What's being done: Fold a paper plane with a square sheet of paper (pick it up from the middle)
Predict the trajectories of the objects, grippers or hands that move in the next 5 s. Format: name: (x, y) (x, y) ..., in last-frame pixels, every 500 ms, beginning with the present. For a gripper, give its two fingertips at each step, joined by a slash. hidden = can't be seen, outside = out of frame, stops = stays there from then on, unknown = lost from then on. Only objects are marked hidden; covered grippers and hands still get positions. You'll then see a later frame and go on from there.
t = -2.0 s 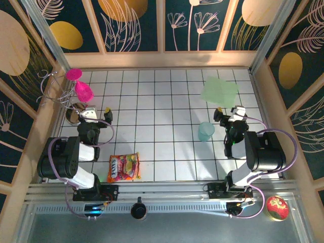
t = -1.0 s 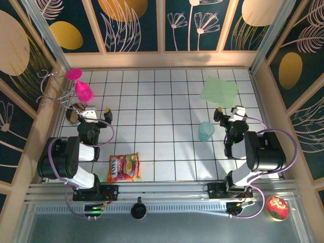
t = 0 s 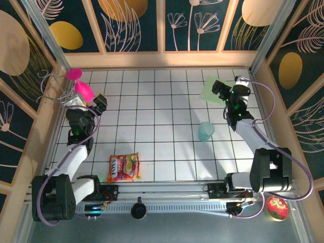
light green square paper sheet: (219, 92) (219, 92) (218, 92) (207, 97) (193, 102) (179, 108) (175, 109) (171, 112) (160, 121) (155, 126) (155, 126)
robot's left gripper: (85, 101)/(99, 94) (117, 101)/(128, 95) (136, 104)/(146, 97) (138, 105)/(147, 98) (137, 108)/(147, 100) (135, 110)/(145, 102) (135, 111)/(144, 104) (134, 111)/(144, 104) (136, 114)/(143, 109) (139, 122)/(142, 120) (141, 127)/(143, 126)
robot's right gripper: (219, 82)/(235, 89) (217, 83)/(228, 92) (212, 85)/(219, 92) (202, 89)/(208, 94) (194, 90)/(201, 95) (165, 105)/(172, 108) (178, 89)/(185, 93) (181, 98)/(187, 101) (162, 111)/(169, 112) (167, 121)/(171, 122) (167, 122)/(170, 123)

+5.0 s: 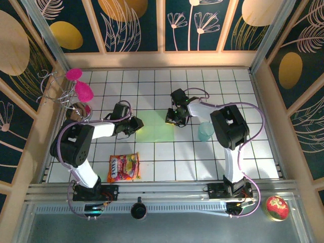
light green square paper sheet: (155, 126) (154, 125) (151, 124) (148, 124) (145, 124) (145, 124) (149, 111) (151, 102) (153, 104) (160, 101) (175, 98)
robot's left gripper: (141, 127)/(143, 125) (140, 127)/(143, 125) (140, 127)/(143, 124) (141, 127)/(147, 119) (141, 127)/(149, 120) (141, 128)/(145, 124) (144, 112)/(146, 110) (150, 104)/(151, 102) (149, 106)/(150, 105) (144, 109)/(149, 103) (131, 106)/(141, 99)
robot's right gripper: (167, 122)/(170, 123) (165, 121)/(168, 122) (159, 121)/(161, 122) (154, 120)/(156, 121) (151, 121)/(153, 122) (151, 122)/(153, 123) (165, 100)/(170, 104) (155, 100)/(159, 104) (160, 102)/(161, 104) (166, 101)/(166, 101) (180, 92)/(180, 92)

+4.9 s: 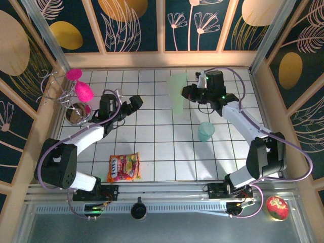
light green square paper sheet: (177, 93) (168, 115) (162, 124) stops
robot's left gripper: (131, 107)/(141, 100) (134, 110)/(144, 104) (141, 124)/(148, 119) (147, 126)/(154, 123) (151, 125)/(157, 124) (151, 125)/(156, 124) (151, 126)/(155, 125) (151, 126)/(155, 125) (150, 126)/(155, 125) (151, 126)/(159, 124) (151, 126)/(156, 125)
robot's right gripper: (181, 92)/(181, 92) (163, 106)/(163, 106) (164, 118)/(164, 118) (167, 123)/(167, 123) (167, 127)/(167, 127) (166, 127)/(166, 127) (167, 124)/(170, 126) (171, 124)/(173, 125) (167, 127)/(168, 128) (167, 127)/(168, 128) (166, 123)/(168, 124)

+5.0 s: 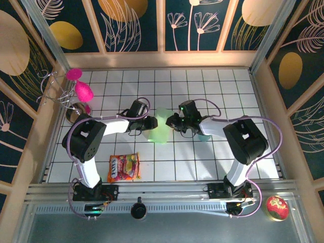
robot's left gripper: (151, 126)/(156, 125) (151, 126)/(154, 125) (151, 126)/(154, 125) (151, 126)/(154, 126) (151, 126)/(154, 126) (150, 126)/(154, 126) (150, 126)/(154, 125) (144, 116)/(149, 115) (158, 126)/(159, 126) (156, 130)/(157, 129) (147, 130)/(148, 130)

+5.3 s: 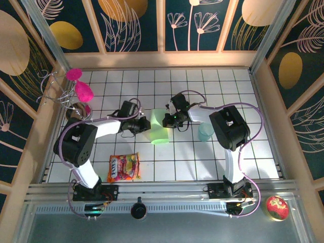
light green square paper sheet: (159, 127) (159, 126) (159, 126) (159, 126) (159, 125) (159, 124) (159, 123) (159, 122) stops
robot's left gripper: (150, 128)/(150, 128) (154, 125)/(155, 125) (145, 122)/(145, 121) (157, 121)/(157, 121) (142, 118)/(142, 118) (156, 115)/(157, 114) (153, 113)/(154, 112) (146, 109)/(147, 108) (155, 108)/(156, 107) (150, 106)/(150, 106) (140, 100)/(141, 100)
robot's right gripper: (165, 127)/(165, 127) (165, 128)/(165, 128) (165, 127)/(165, 127) (165, 127)/(165, 127) (165, 127)/(165, 127) (165, 125)/(165, 125) (166, 123)/(166, 123) (166, 123)/(166, 123) (166, 122)/(166, 122) stops

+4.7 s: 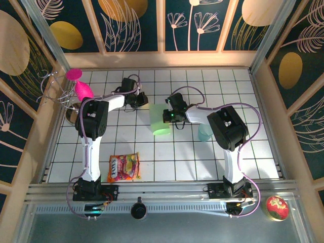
robot's left gripper: (146, 102)/(146, 102) (146, 106)/(147, 106) (156, 125)/(156, 125) (154, 127)/(155, 127) (152, 127)/(152, 127) (157, 131)/(157, 131) (154, 135)/(154, 135) (160, 121)/(160, 121) (157, 128)/(157, 128) (153, 134)/(153, 134) (152, 127)/(153, 127)

